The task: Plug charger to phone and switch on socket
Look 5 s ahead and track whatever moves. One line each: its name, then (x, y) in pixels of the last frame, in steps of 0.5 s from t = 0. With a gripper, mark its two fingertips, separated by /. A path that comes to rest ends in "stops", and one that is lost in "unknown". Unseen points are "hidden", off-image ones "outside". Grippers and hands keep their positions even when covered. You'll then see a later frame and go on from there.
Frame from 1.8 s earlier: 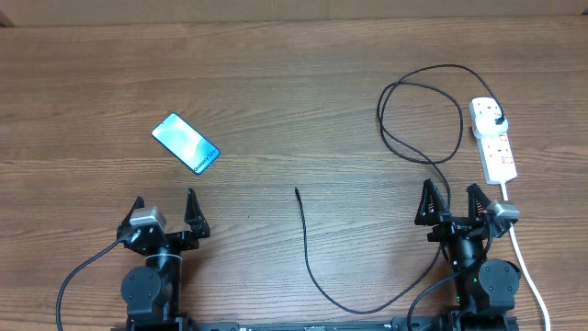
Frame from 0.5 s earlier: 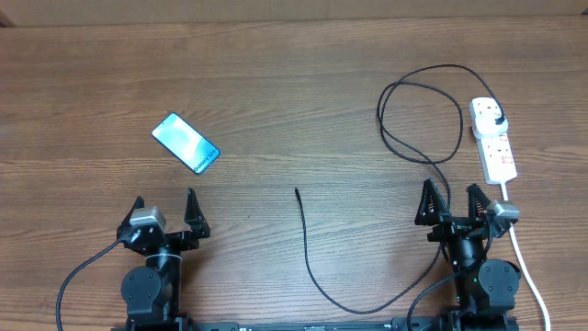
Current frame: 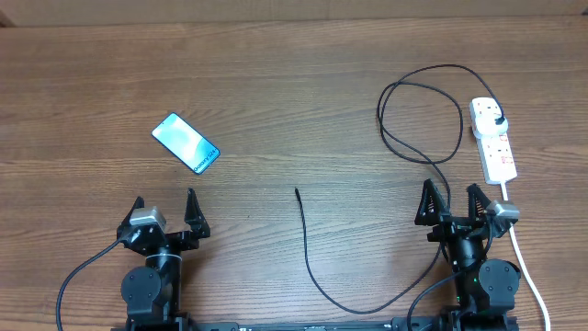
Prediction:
robot's left gripper: (143, 200)/(191, 191) (143, 200)/(191, 191) (143, 200)/(191, 191) (143, 200)/(191, 191) (144, 200)/(191, 191) (145, 201)/(192, 193) (134, 159)/(183, 144) (162, 133)/(204, 118) (155, 137)/(193, 112) (163, 154)/(196, 129) (168, 158)/(199, 133)

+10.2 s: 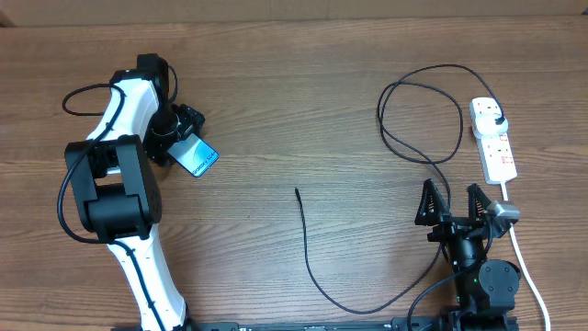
blue-screen smartphone: (186, 146) (186, 147) (187, 147) (187, 147) (187, 147) (187, 147) (187, 148) (180, 126) (219, 104) (242, 93) (246, 86)
robot's left gripper: (171, 166)/(198, 137) (174, 164)/(197, 138) (175, 163)/(197, 138) (176, 161)/(197, 139) (176, 161)/(196, 139) (176, 160)/(196, 139) (176, 161)/(196, 140) (168, 135)/(189, 113) (217, 117)/(231, 87) (241, 107)/(246, 72) (246, 102)/(248, 65)

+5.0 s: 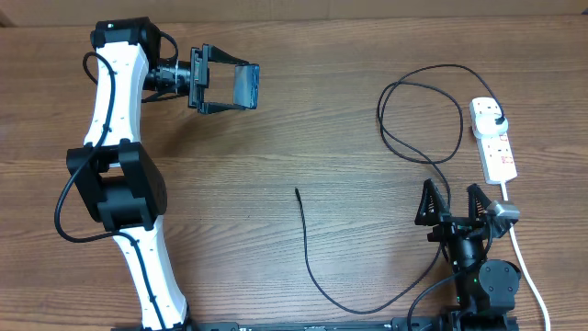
blue-screen smartphone: (246, 86) (246, 86) (246, 85) (246, 87) (246, 87) (246, 88) (240, 101) (223, 118) (237, 125) (242, 123) (243, 123)
robot's left gripper: (246, 102)/(248, 65) (246, 101)/(248, 64) (246, 101)/(248, 64) (246, 102)/(248, 65) (246, 102)/(248, 65) (245, 103)/(248, 66) (239, 114)/(245, 79) (218, 132)/(231, 102) (229, 138)/(245, 110) (234, 135)/(250, 108) (234, 135)/(250, 107)
robot's right gripper: (430, 182)/(470, 186) (430, 182)/(470, 186) (430, 182)/(470, 186) (430, 182)/(470, 186) (430, 182)/(470, 186) (430, 182)/(470, 186) (430, 182)/(470, 186) (430, 182)/(470, 186) (431, 182)/(471, 186) (433, 181)/(473, 187) (434, 151)/(479, 159)

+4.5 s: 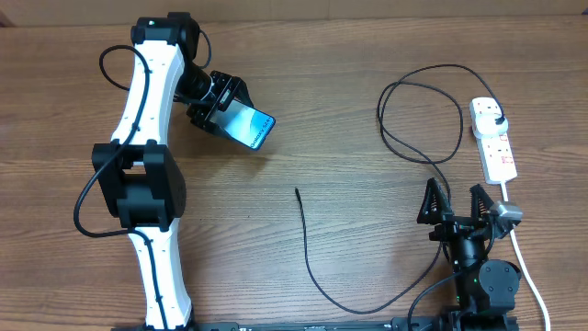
blue-screen smartphone: (242, 123) (243, 123) (244, 123) (260, 126) (289, 124) (316, 132) (319, 134) (321, 137) (322, 137) (325, 136) (338, 127)
robot's left gripper: (234, 135)/(250, 108) (234, 135)/(250, 107) (235, 135)/(251, 107) (252, 137)/(266, 110) (280, 135)/(292, 107) (308, 143)/(320, 114) (313, 145)/(325, 117) (315, 147)/(327, 119) (316, 148)/(327, 120) (311, 150)/(329, 112) (286, 123)/(305, 86)
robot's right gripper: (433, 181)/(473, 187) (434, 151)/(479, 159) (356, 112)/(369, 131) (336, 125)/(346, 147) (325, 125)/(338, 151) (321, 127)/(335, 151) (327, 135)/(333, 142) (325, 137)/(328, 140) (326, 138)/(327, 139) (331, 139)/(331, 139) (349, 132)/(349, 132)

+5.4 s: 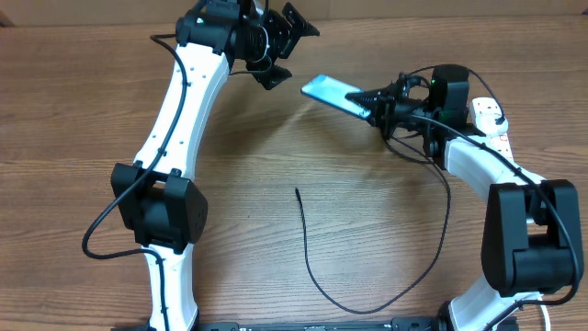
blue-screen smartphone: (339, 97) (341, 75) (336, 64) (332, 62) (332, 63) (332, 62) (333, 60) (334, 63) (333, 66) (308, 60) (274, 54)
robot's left gripper: (290, 70)/(316, 30) (289, 69)/(313, 27) (299, 70)/(324, 28) (303, 68)/(328, 26) (308, 61)/(323, 35) (314, 54)/(322, 41) (319, 48)/(323, 40) (321, 45)/(321, 44) (320, 48)/(321, 47) (292, 40)/(293, 39) (267, 34)/(268, 34)
robot's right gripper: (348, 97)/(348, 97) (351, 75)/(351, 75) (338, 66)/(338, 66) (335, 65)/(335, 65) (335, 65)/(335, 65) (335, 64)/(335, 64) (336, 63)/(336, 63) (335, 62)/(333, 68) (339, 50)/(328, 81) (340, 46)/(326, 89) (333, 66)/(327, 108)

